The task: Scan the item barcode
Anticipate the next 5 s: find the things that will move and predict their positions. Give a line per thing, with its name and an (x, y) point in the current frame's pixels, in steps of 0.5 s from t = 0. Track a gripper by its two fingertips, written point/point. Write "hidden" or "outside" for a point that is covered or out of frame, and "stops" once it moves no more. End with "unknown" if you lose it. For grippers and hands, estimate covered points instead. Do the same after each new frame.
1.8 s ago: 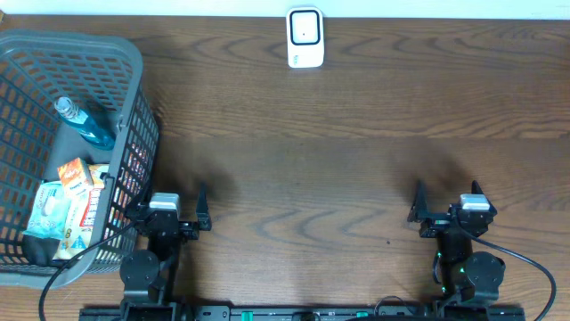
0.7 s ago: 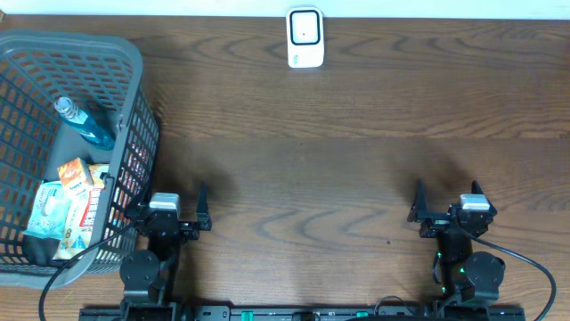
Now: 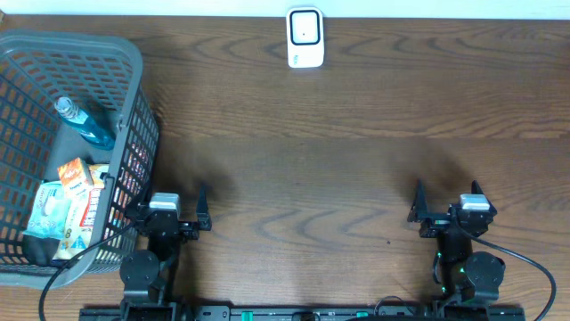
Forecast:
robot's left gripper: (155, 181)/(203, 185) (155, 181)/(203, 185) (155, 181)/(203, 185) (155, 181)/(203, 185) (155, 181)/(203, 184) (157, 180)/(204, 185) (176, 177)/(222, 191) (178, 157)/(225, 176) (199, 152)/(242, 179) (173, 136)/(221, 151) (55, 100)/(111, 67)

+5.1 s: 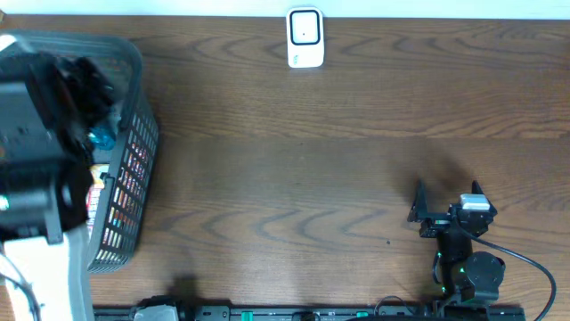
small orange tissue pack: hidden (76, 177) hidden hidden hidden hidden (38, 143) (77, 104) (206, 90) (301, 120) (320, 140)
robot's left gripper: (36, 109)/(87, 69) (27, 186)/(39, 134) (70, 209)/(68, 163) (80, 207)/(76, 166) (85, 195)/(84, 183) (83, 188)/(83, 186) (52, 168)/(53, 166) (82, 125)/(84, 124) (199, 108)/(201, 107) (299, 137)/(301, 137) (316, 164)/(317, 162)

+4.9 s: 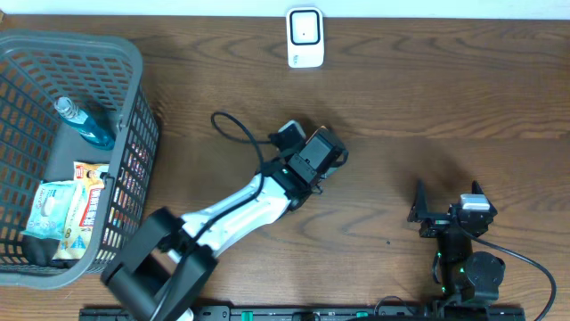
robot's left gripper: (317, 160)/(319, 159) (327, 166)/(330, 146) (347, 160)/(360, 129) (314, 133)/(315, 132) (292, 135)/(293, 135) (301, 148)/(302, 148) (300, 154)/(301, 153) (307, 157)/(308, 156) (328, 144)/(329, 143) (318, 131)/(319, 130) (252, 97)/(292, 93)

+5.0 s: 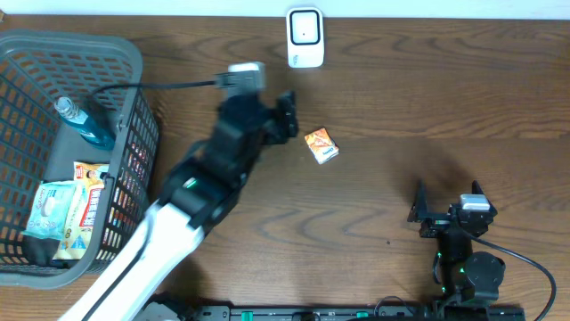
blue mouthwash bottle: (86, 125) (86, 125) (86, 125) (86, 125) (86, 125) (89, 122) (80, 111) (68, 99) (77, 91) (160, 85) (250, 100)
robot's left gripper: (252, 97)/(292, 93) (65, 117)/(111, 80) (45, 146)/(76, 106) (54, 138)/(84, 101) (66, 136)/(95, 102) (72, 125)/(91, 102) (74, 118)/(85, 104) (41, 100)/(54, 84) (42, 91)/(56, 75) (139, 76)/(152, 67) (240, 89)/(255, 84)

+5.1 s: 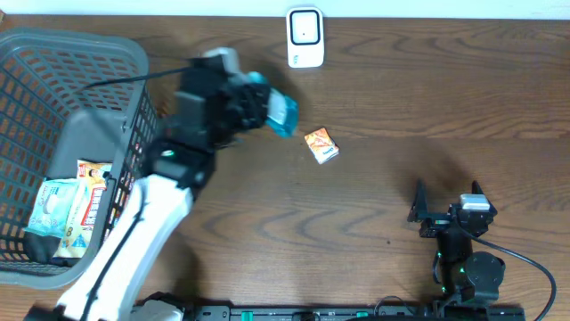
blue mouthwash bottle: (267, 103) (335, 140) hidden hidden (342, 160) stops
robot's left gripper: (258, 92)/(274, 89) (329, 125)/(346, 131) (340, 148)/(355, 156) (334, 139)/(362, 157) (275, 96)/(327, 111) (26, 154)/(71, 106) (39, 198)/(53, 148) (63, 202)/(74, 160) (67, 203)/(74, 177) (65, 192)/(66, 190) (51, 206)/(58, 167)

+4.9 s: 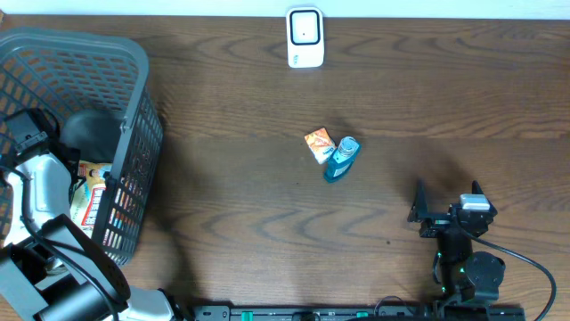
robot's left gripper: (51, 206)/(59, 167) (55, 211)/(61, 172) (54, 223)/(55, 185) (52, 204)/(52, 203) (43, 184)/(43, 182) (40, 239)/(51, 196) (32, 244)/(40, 201) (47, 240)/(54, 200) (43, 221)/(43, 218) (43, 215)/(43, 212) (49, 159)/(50, 156)

